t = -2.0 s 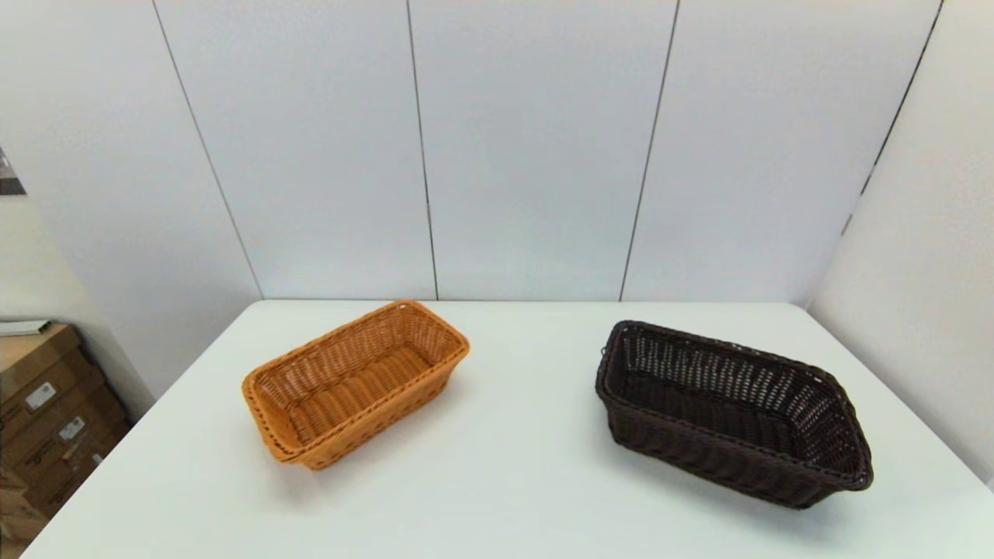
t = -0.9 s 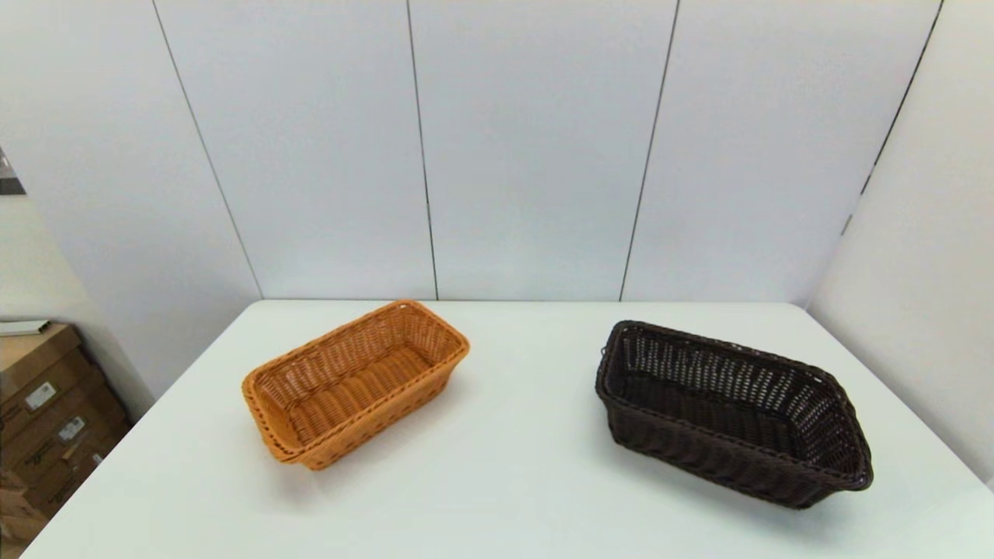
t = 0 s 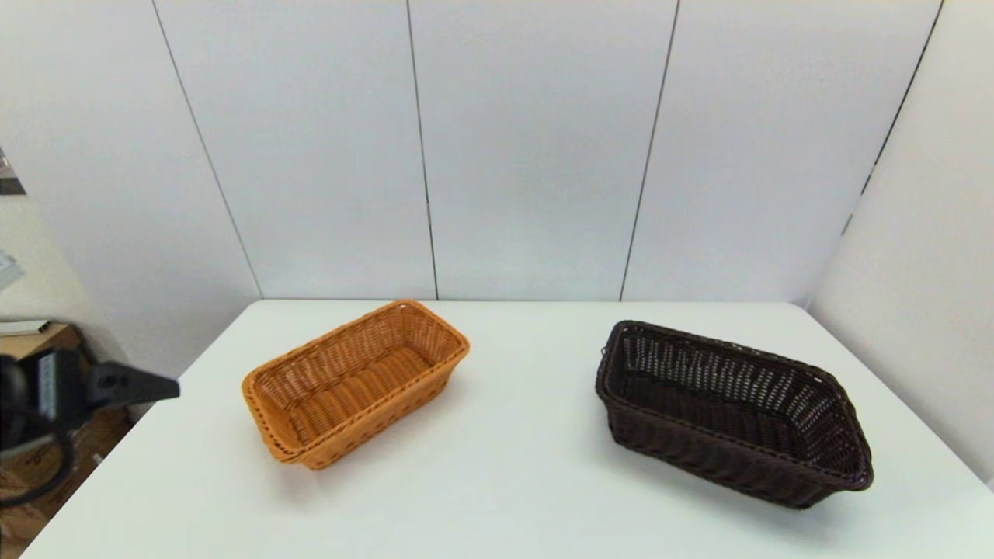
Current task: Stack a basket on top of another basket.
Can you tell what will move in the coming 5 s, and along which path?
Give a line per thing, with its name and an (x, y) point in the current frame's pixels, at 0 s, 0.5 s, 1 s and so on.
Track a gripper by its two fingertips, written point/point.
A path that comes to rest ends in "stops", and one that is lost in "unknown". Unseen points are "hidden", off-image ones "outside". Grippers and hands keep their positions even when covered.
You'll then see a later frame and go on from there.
orange wicker basket: (356, 384) (356, 384) (356, 384) (356, 384) (356, 384) (356, 384) (356, 384) (356, 384) (365, 377) (373, 374) (395, 378)
robot's left gripper: (61, 434)/(168, 394) (200, 410)/(282, 357) (231, 417)/(306, 368) (241, 415)/(313, 369) (248, 428)/(314, 377) (258, 422)/(318, 369) (266, 433)/(324, 383) (270, 445)/(327, 395) (281, 442)/(319, 409) (296, 428)/(308, 418) (301, 414)/(313, 404)

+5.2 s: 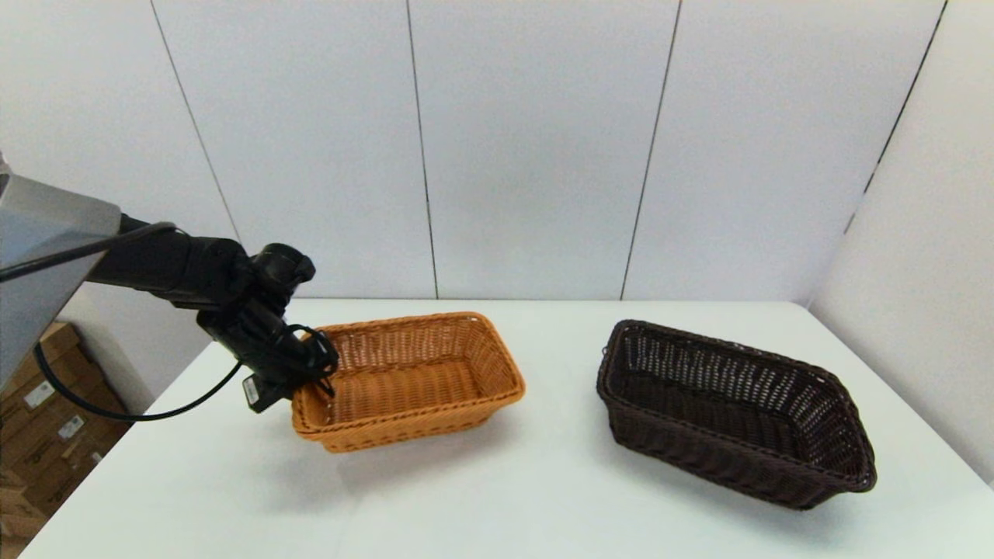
orange wicker basket: (407, 380) (450, 379) (454, 410) (457, 419) (472, 416) (479, 416) stops
robot's left gripper: (315, 403)/(328, 394) (360, 406)/(369, 401) (359, 428)/(368, 425) (365, 427)/(374, 425) (382, 421)/(390, 419) (392, 423)/(400, 421) (393, 421)/(401, 419) (395, 422)/(403, 419) (382, 422)/(417, 412) (341, 384)/(396, 366) (153, 416)/(235, 404)

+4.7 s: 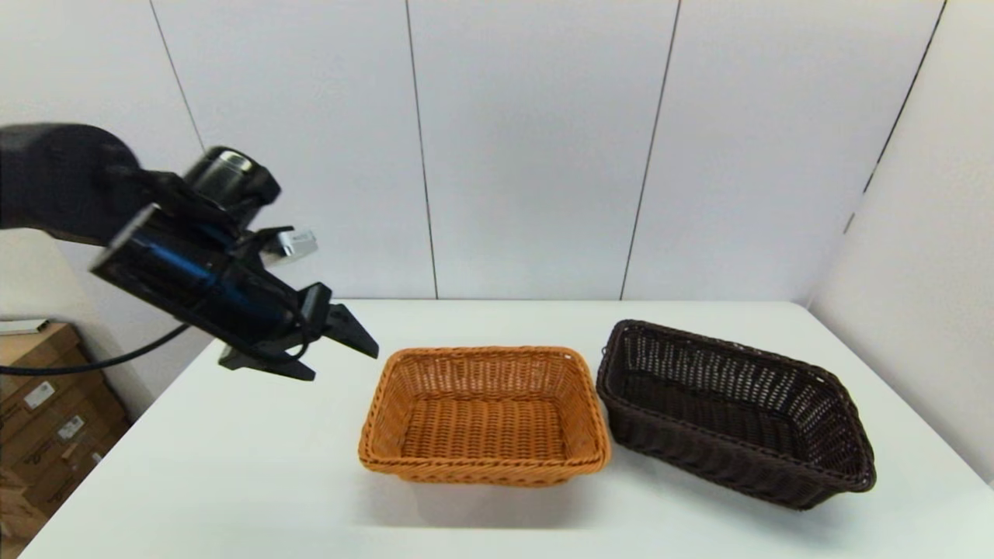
robot's left gripper: (306, 371)/(369, 350) (43, 490)/(135, 495) outside outside outside outside stops
robot's right gripper: outside outside outside outside outside outside outside outside outside outside (883, 354)/(983, 382)

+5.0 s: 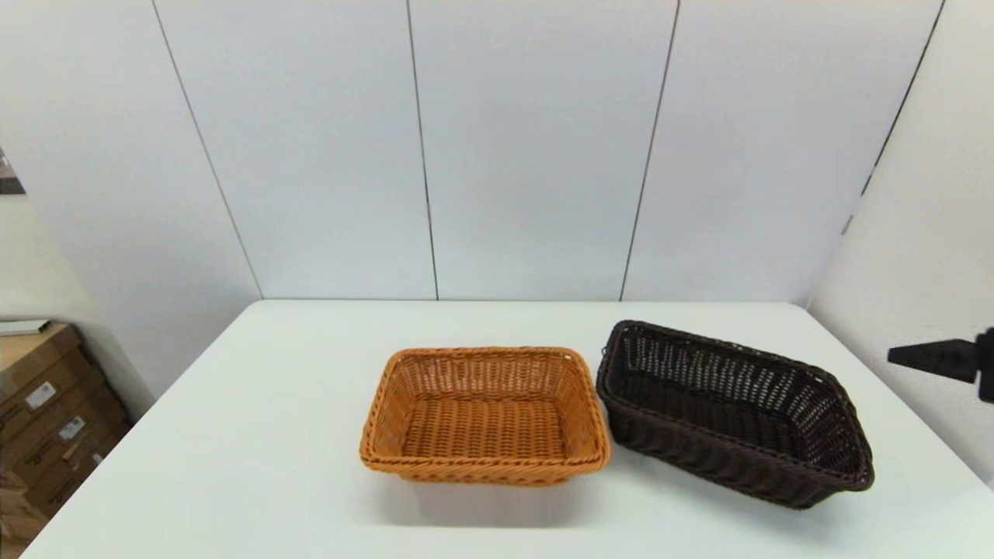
dark brown wicker basket: (733, 413) (733, 413) (733, 413) (735, 413) (736, 413) (742, 406) (750, 397) (758, 388) (788, 369) (758, 346) (718, 323)
robot's right gripper: (883, 354)/(983, 382) (843, 371)/(936, 402) (815, 407)/(901, 437) (801, 426)/(884, 455) (778, 431)/(855, 457) (787, 433)/(844, 452) (818, 426)/(828, 430) (847, 403)/(857, 408) (878, 369)/(889, 374) (895, 343)/(906, 349) (820, 311)/(831, 317)

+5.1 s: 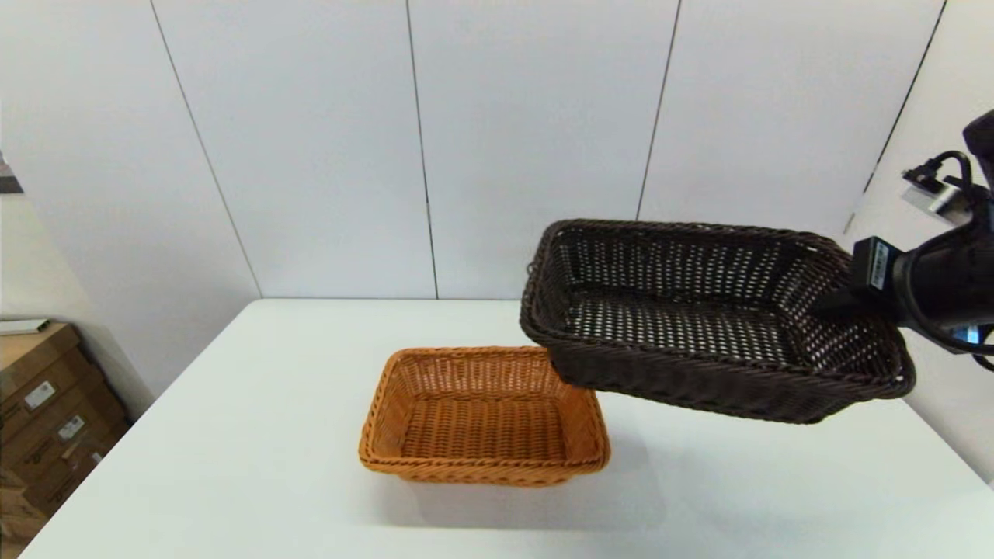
dark brown wicker basket: (713, 320) (594, 327) (520, 349) (483, 371) (478, 375) (474, 376) (474, 374) (471, 368) (473, 365) (478, 359) (472, 349)
robot's right gripper: (803, 309)/(813, 315) (691, 310)/(701, 315) (615, 326)/(624, 330) (579, 343)/(588, 346) (574, 351)/(582, 354) (569, 348)/(578, 351) (570, 342)/(578, 345) (567, 335)/(576, 338) (570, 334)/(578, 337) (578, 333)/(586, 336) (570, 326)/(578, 331)

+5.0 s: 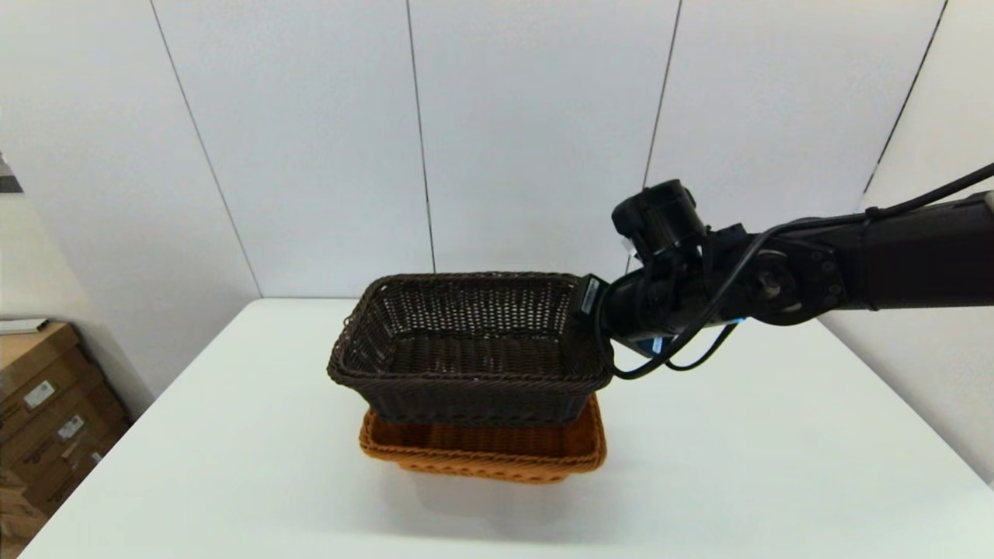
dark brown wicker basket: (472, 349) (479, 364) (480, 371) (484, 379) stops
robot's right gripper: (570, 326)/(578, 331) (575, 341)/(583, 345) (574, 348)/(581, 352) (575, 356)/(582, 360) (575, 360)/(582, 364) (571, 360)/(589, 369) (560, 349)/(601, 372) (587, 300)/(639, 331) (688, 330)/(766, 348) (866, 428)/(966, 440) outside

